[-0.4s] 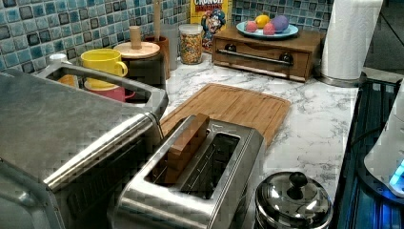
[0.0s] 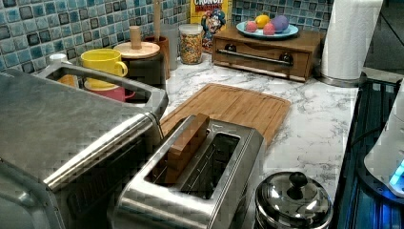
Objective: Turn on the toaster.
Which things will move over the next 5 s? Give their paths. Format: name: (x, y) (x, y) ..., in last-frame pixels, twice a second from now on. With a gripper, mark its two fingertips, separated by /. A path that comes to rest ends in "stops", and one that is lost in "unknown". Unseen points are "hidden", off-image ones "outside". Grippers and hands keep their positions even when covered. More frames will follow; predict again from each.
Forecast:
brown wooden toast slice: (187, 154) (187, 154) (187, 154) (187, 154) (187, 154) (187, 154) (187, 154) (187, 154) (187, 154) (187, 159) (186, 164)
black robot gripper: outside outside outside (201, 44)/(205, 42) (208, 63)/(210, 61) (230, 88)/(232, 86) (230, 93)/(232, 91) (232, 108)/(234, 106) (234, 129)/(236, 127) (231, 134)/(233, 133) (227, 140)/(229, 138)

